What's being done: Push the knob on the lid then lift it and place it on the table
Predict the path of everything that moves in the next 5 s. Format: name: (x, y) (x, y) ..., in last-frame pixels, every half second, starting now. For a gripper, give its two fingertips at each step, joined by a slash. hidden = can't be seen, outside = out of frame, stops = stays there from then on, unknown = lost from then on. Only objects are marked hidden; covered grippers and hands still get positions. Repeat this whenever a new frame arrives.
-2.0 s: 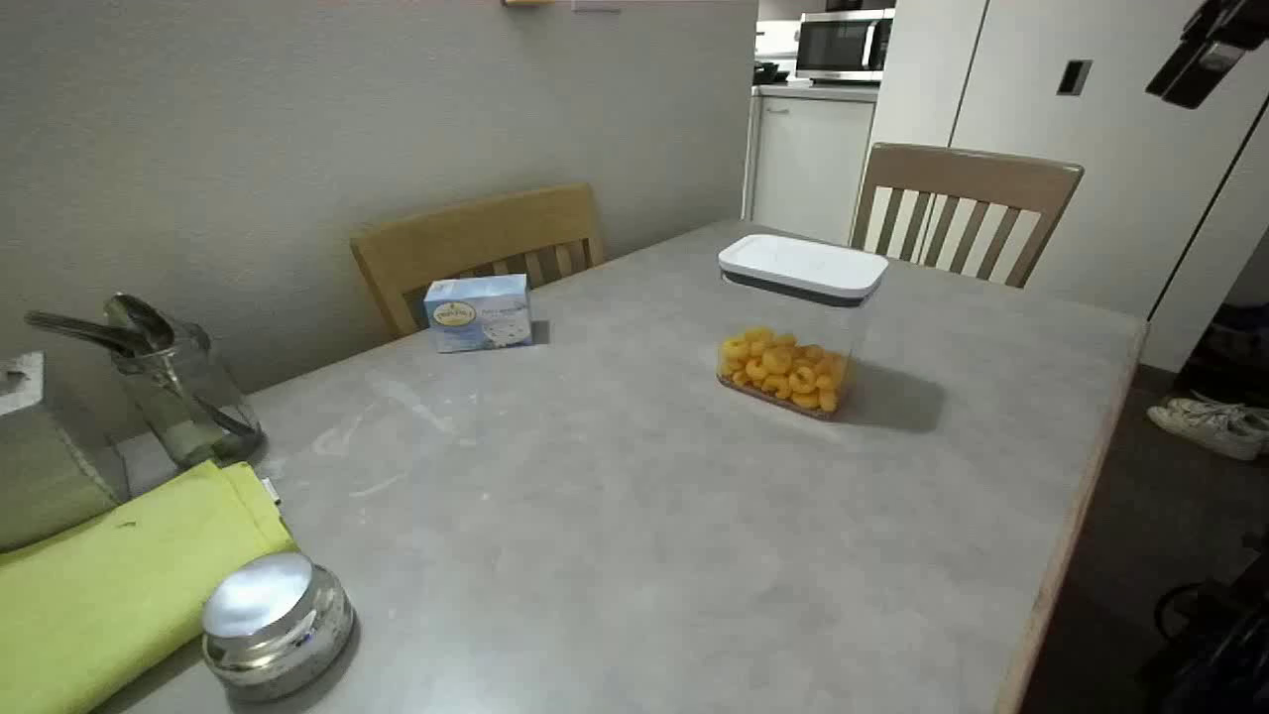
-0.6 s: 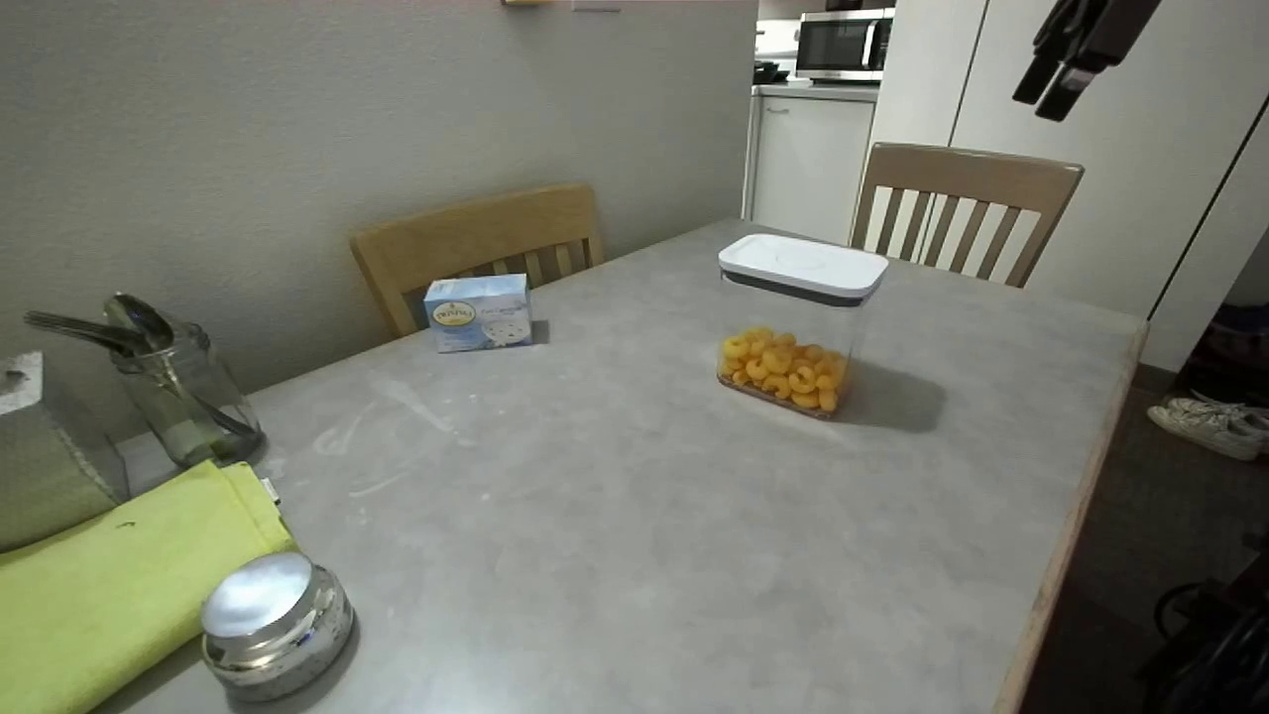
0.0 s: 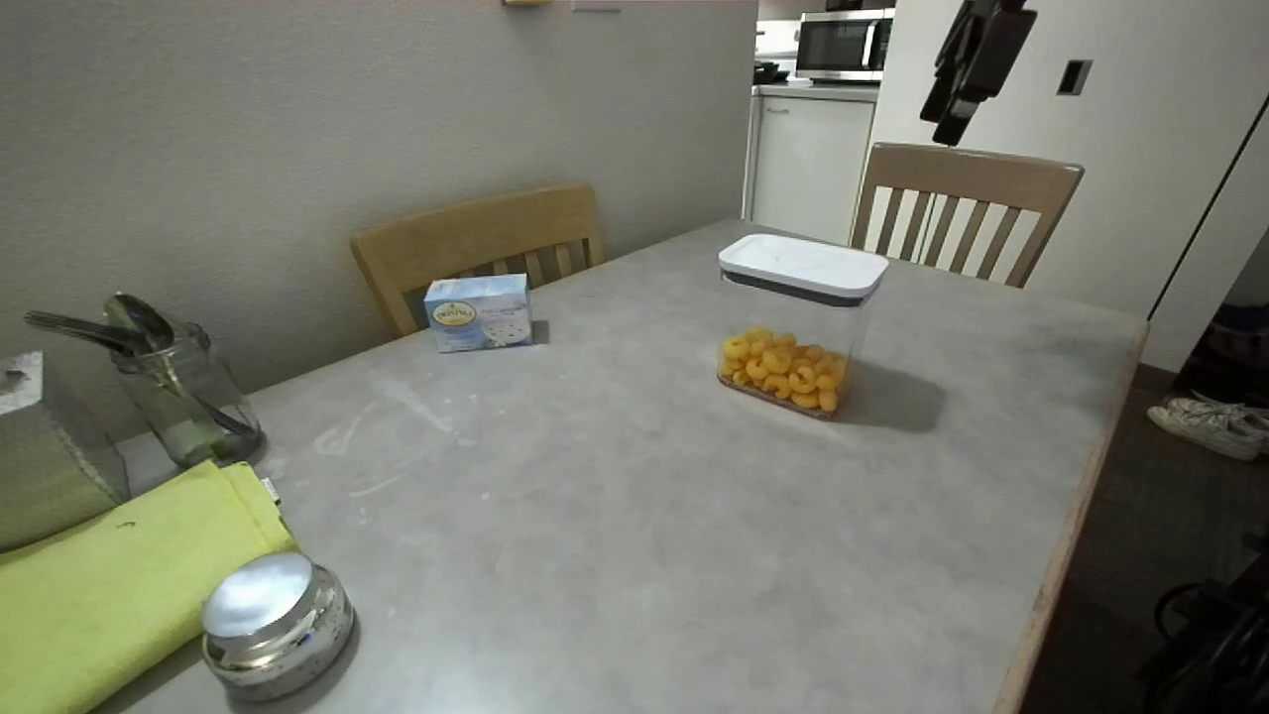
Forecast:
gripper: (931, 120)/(946, 143) (866, 144)/(870, 175) (841, 149)/(834, 181) (865, 156)/(844, 190) (833, 183)/(807, 213) (809, 231)/(792, 249) (797, 249)/(796, 249) (802, 261)/(802, 261) (801, 262)/(801, 262) (800, 261)/(800, 262) (790, 239)/(783, 250)

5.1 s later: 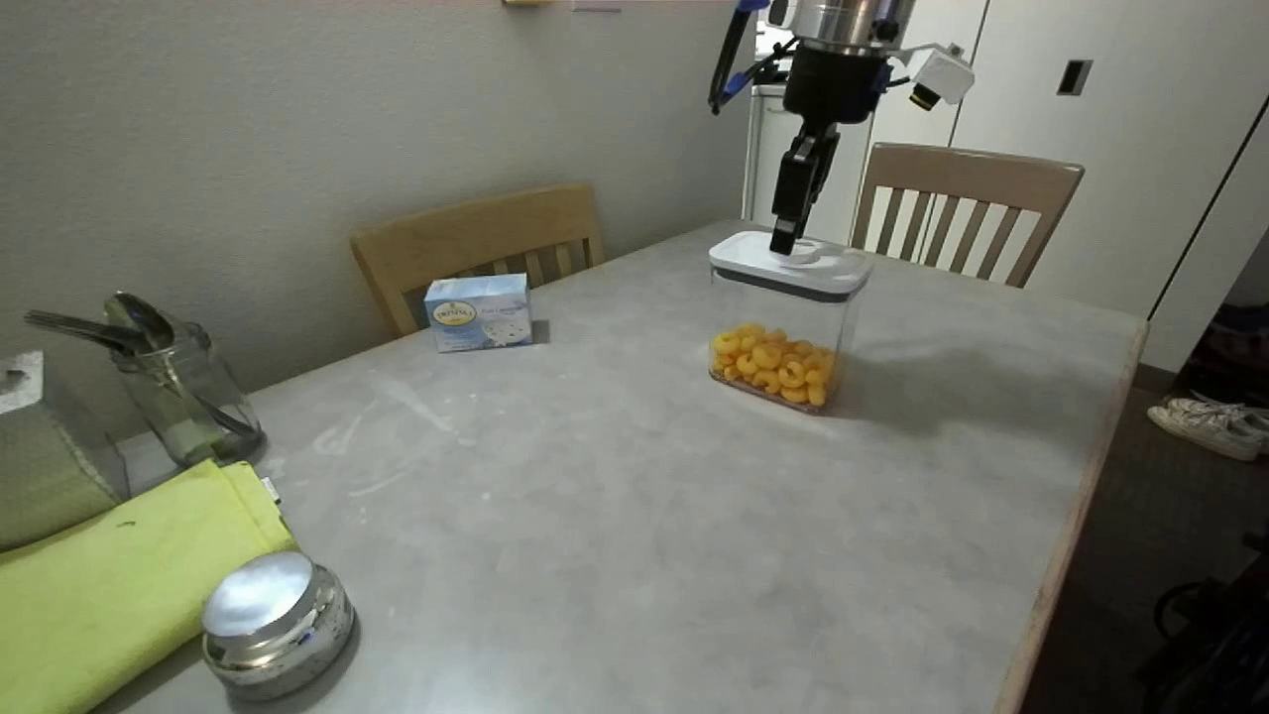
white container lid with knob: (789, 266) (789, 266) (789, 266) (789, 266) (789, 266) (789, 263) (787, 259) (771, 250) (748, 237) (724, 225) (693, 259)
gripper: (790, 236)/(781, 251) (798, 219)/(781, 247) (809, 228)/(791, 256) (808, 233)/(787, 260) (800, 227)/(778, 251) (790, 239)/(776, 255) (787, 238)/(772, 252) (777, 213)/(761, 228) (757, 179)/(740, 194) (726, 190)/(708, 205) (694, 226)/(672, 243)

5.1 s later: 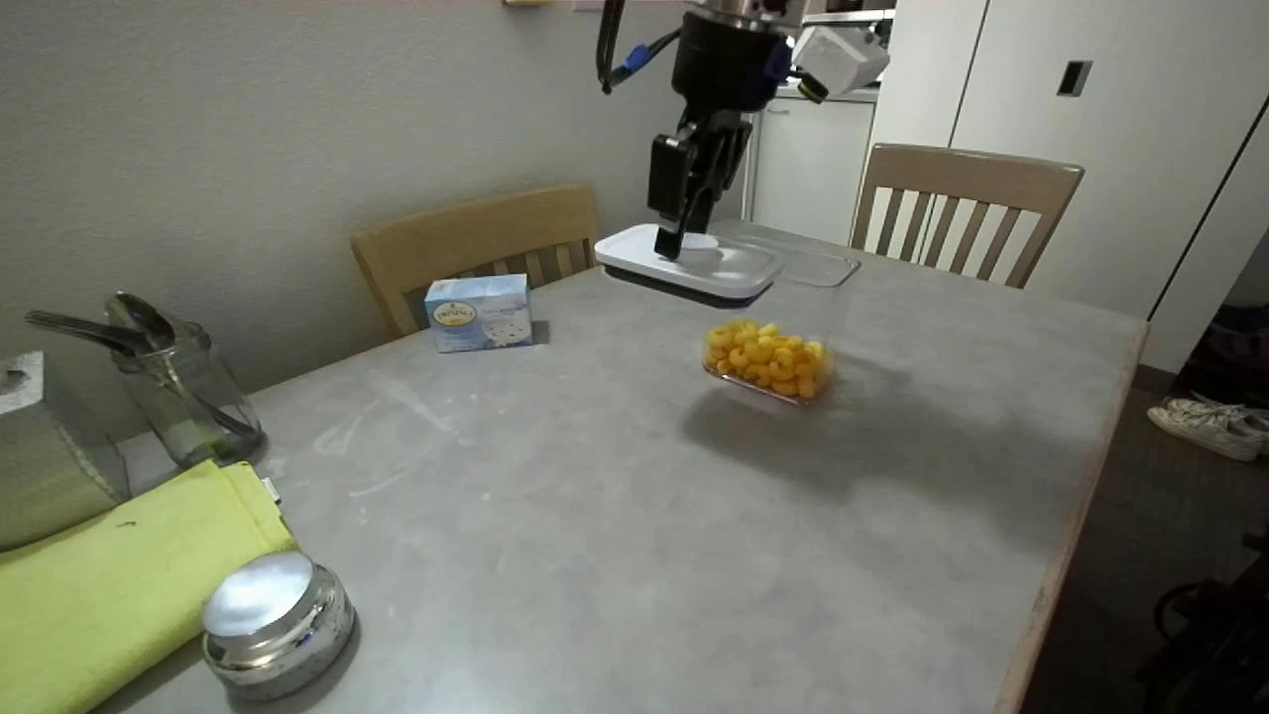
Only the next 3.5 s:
white container lid with knob: (688, 266) (670, 358) (686, 435) (689, 454) stops
gripper: (689, 235)/(667, 252) (667, 323)/(645, 346) (683, 401)/(665, 429) (688, 425)/(670, 453) (680, 398)/(660, 428) (667, 311)/(630, 351) (671, 239)/(633, 273) (714, 190)/(687, 219)

